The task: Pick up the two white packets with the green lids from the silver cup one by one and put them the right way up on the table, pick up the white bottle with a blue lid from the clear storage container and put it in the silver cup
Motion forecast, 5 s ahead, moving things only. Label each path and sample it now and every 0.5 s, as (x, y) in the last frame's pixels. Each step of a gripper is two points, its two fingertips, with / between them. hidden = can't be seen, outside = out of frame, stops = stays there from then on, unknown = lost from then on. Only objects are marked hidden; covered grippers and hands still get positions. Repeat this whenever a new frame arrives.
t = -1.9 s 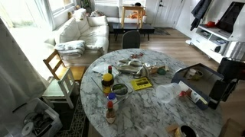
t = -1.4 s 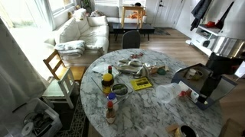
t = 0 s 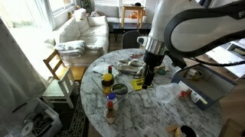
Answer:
white packet with green lid and dark green contents: (121, 91) (121, 91) (121, 91) (121, 91) (121, 91) (121, 91) (121, 92) (121, 91) (120, 90) (119, 88) (121, 78)
gripper: (145, 76)/(145, 88) (133, 78)/(136, 90) (124, 79)/(129, 92) (123, 80)/(128, 92) (119, 79)/(124, 90) (116, 83)/(121, 93) (116, 86)/(118, 91) (116, 84)/(118, 88) (116, 83)/(118, 87) (118, 85)/(119, 87) (119, 71)/(121, 74)

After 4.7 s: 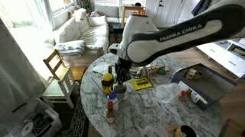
white packet with green lid and dark green contents: (119, 88) (124, 70) (146, 62) (153, 79) (151, 88) (149, 91) stops
gripper: (118, 82)/(120, 84) (125, 60)/(126, 63) (148, 54)/(149, 56) (156, 72)/(156, 74) (154, 82)/(153, 85) (150, 80)/(149, 86) (139, 71)/(141, 84) (125, 71)/(130, 84) (122, 72)/(128, 85) (117, 76)/(122, 88) (114, 80)/(118, 89)

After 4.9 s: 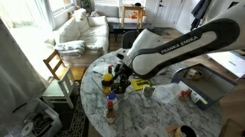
gripper: (114, 79)/(118, 89) (115, 84)/(116, 87) (115, 81)/(116, 84) (115, 82)/(116, 84) (116, 83)/(118, 89) (116, 85)/(117, 88) (114, 82)/(118, 90) (113, 83)/(114, 86) (113, 77)/(113, 77) (113, 71)/(115, 75) (114, 75)/(119, 86)

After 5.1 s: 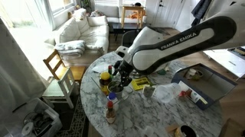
white packet with green lid and orange contents: (116, 88) (116, 89) (116, 88) (117, 84) (121, 65) (135, 66) (137, 81) (139, 88) stops
gripper: (114, 76)/(119, 86) (114, 82)/(117, 89) (114, 85)/(116, 87) (114, 77)/(115, 79) (119, 55)/(120, 58) (139, 55)/(139, 58) (137, 73)/(138, 75) (144, 80)/(145, 82) (141, 75)/(143, 82) (143, 70)/(144, 82) (142, 68)/(143, 79)

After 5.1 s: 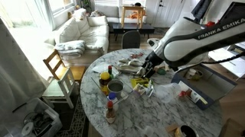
gripper: (143, 67)/(143, 78) (147, 67)/(146, 73) (149, 76)/(148, 79) (144, 79)/(143, 82) (143, 82)/(141, 84) (142, 83)/(141, 86) (141, 84)/(141, 85) (140, 82)/(140, 82) (138, 78)/(138, 78) (137, 78)/(137, 78) (139, 82)/(139, 82)

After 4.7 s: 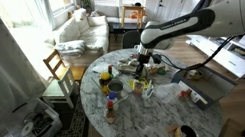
gripper: (137, 79)/(137, 79) (140, 82)/(140, 82) (139, 81)/(138, 81) (139, 82)/(139, 82) (139, 82)/(139, 82) (140, 80)/(140, 81) (140, 80)/(140, 81) (140, 82)/(140, 82) (141, 80)/(140, 84) (138, 70)/(134, 78) (131, 65)/(128, 74)

